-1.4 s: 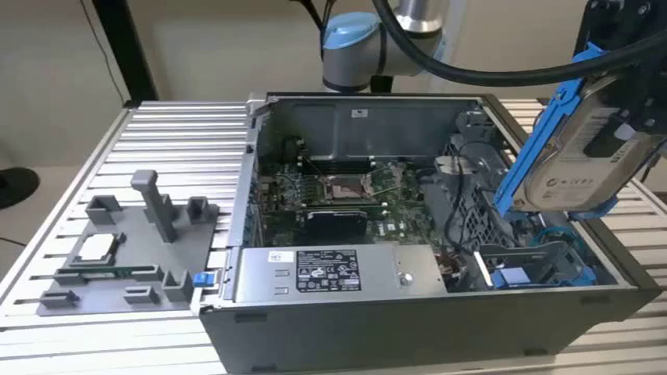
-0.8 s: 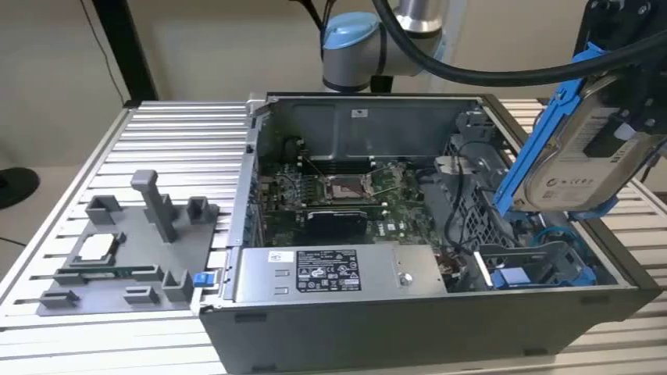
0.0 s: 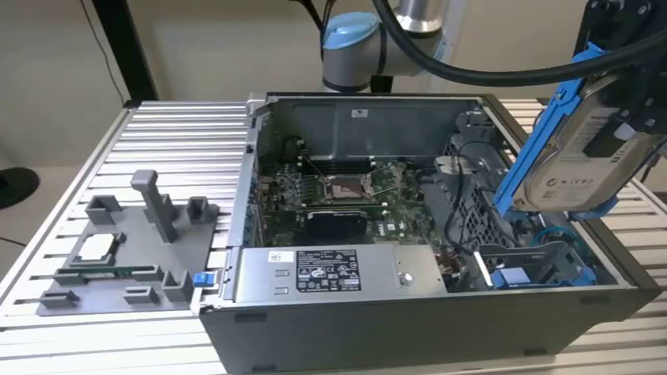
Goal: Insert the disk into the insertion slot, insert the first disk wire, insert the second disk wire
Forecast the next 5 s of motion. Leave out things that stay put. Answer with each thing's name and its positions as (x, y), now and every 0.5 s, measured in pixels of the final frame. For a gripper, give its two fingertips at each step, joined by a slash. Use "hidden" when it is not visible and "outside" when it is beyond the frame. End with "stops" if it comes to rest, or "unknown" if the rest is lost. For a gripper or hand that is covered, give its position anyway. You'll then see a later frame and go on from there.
hard disk in blue caddy: (595, 139) (595, 143) (594, 147) (594, 151) (593, 156) (592, 158) (591, 159) (590, 161) (589, 163) (587, 167) (585, 169)
gripper: (586, 145)/(586, 145) (587, 151)/(587, 151) (587, 158)/(587, 158) (585, 161)/(585, 161) (584, 162)/(584, 162) (584, 164)/(584, 164) (583, 165)/(583, 165) (582, 166)/(582, 166) (580, 168)/(580, 168) (579, 171)/(579, 171) (576, 175)/(576, 175)

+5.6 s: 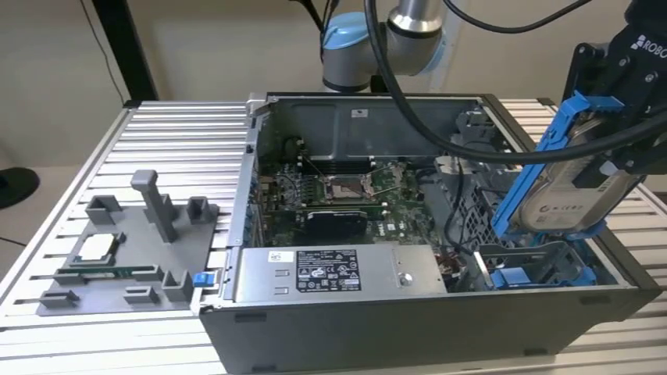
hard disk in blue caddy: (585, 171) (584, 173) (583, 175) (581, 178) (578, 182) (576, 185) (575, 188) (573, 191) (572, 193) (571, 196) (569, 198)
gripper: (575, 176)/(575, 176) (575, 176)/(575, 176) (574, 178)/(574, 178) (569, 184)/(569, 184) (566, 189)/(566, 189) (565, 190)/(565, 190) (564, 192)/(564, 192) (563, 195)/(563, 195) (561, 199)/(561, 199) (560, 202)/(560, 202) (558, 204)/(558, 204)

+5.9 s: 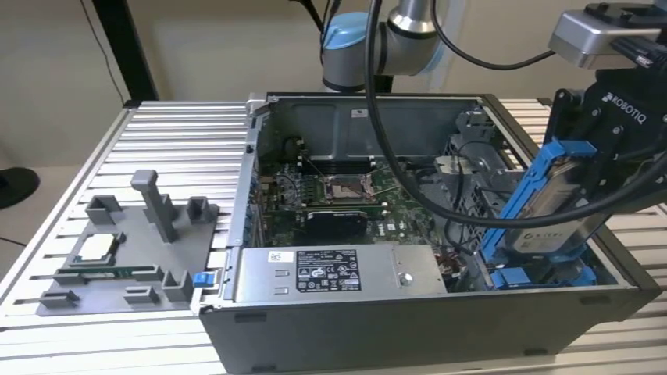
hard disk in blue caddy: (567, 203) (567, 204) (566, 206) (565, 208) (563, 210) (560, 214) (556, 221) (553, 227) (549, 231) (546, 236) (544, 239)
gripper: (556, 208)/(556, 208) (555, 210)/(555, 210) (555, 210)/(555, 210) (554, 211)/(554, 211) (553, 213)/(553, 213) (549, 218)/(549, 218) (545, 224)/(545, 224) (541, 230)/(541, 230) (538, 235)/(538, 235) stops

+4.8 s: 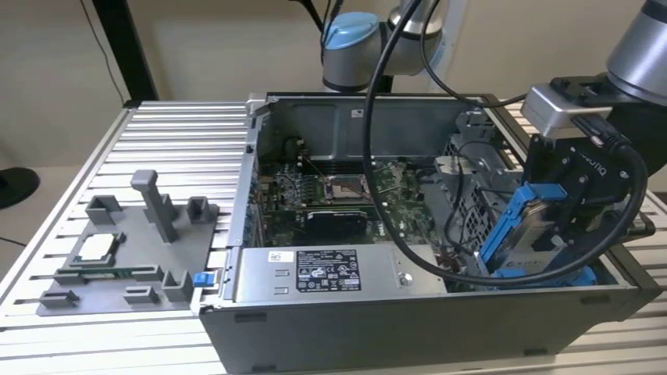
hard disk in blue caddy: (544, 239) (544, 239) (540, 244) (521, 271) (514, 282) stops
gripper: (535, 239)/(535, 239) (535, 239)/(535, 239) (535, 239)/(535, 239) (521, 201)/(567, 264) (529, 188)/(578, 251) (529, 177)/(580, 240) (520, 172)/(568, 234) (518, 166)/(564, 226) (515, 165)/(559, 223) (511, 166)/(553, 223) (509, 167)/(549, 223)

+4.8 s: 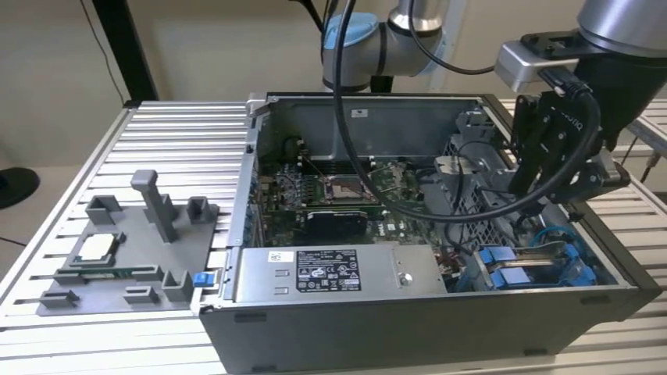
gripper: (509, 166)/(550, 223) (509, 167)/(550, 223) (512, 165)/(554, 221) (516, 164)/(561, 220) (514, 163)/(558, 219) (510, 163)/(554, 219) (527, 198)/(527, 198) (527, 198)/(527, 198) stops

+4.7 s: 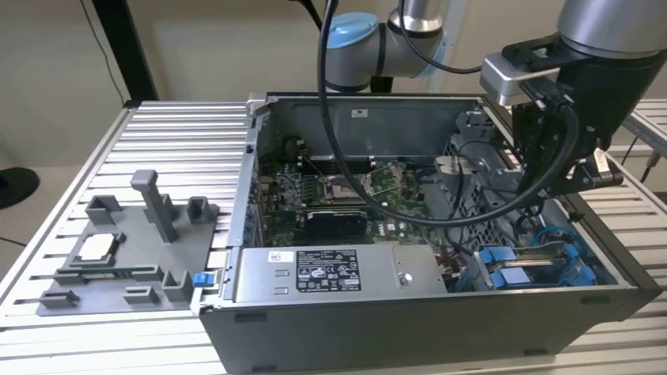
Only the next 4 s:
gripper: (528, 198)/(528, 198) (536, 198)/(536, 198) (548, 199)/(548, 199) (556, 203)/(556, 203) (562, 210)/(562, 210) (565, 215)/(565, 215) (565, 216)/(565, 216) (565, 217)/(565, 217) (562, 222)/(562, 222)

